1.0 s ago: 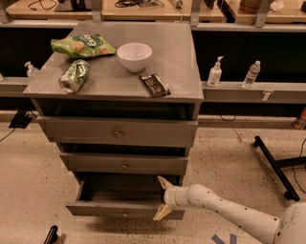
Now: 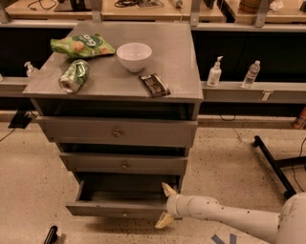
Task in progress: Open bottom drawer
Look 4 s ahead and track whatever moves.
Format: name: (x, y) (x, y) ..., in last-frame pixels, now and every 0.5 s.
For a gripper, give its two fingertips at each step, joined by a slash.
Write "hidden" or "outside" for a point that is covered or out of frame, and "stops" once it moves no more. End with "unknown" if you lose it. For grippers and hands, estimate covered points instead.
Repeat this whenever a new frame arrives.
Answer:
gray drawer with round knob: (127, 193) (127, 193) (127, 193) (127, 193) (127, 196) (126, 200) (126, 203) stops
white robot gripper with tan fingers: (162, 183)/(155, 227) (156, 188)/(152, 226) (149, 200)/(150, 227) (149, 203)/(149, 222) (149, 206)/(149, 221) (148, 211)/(150, 226) (148, 216)/(153, 242) (146, 205)/(155, 242) (150, 198)/(156, 241)

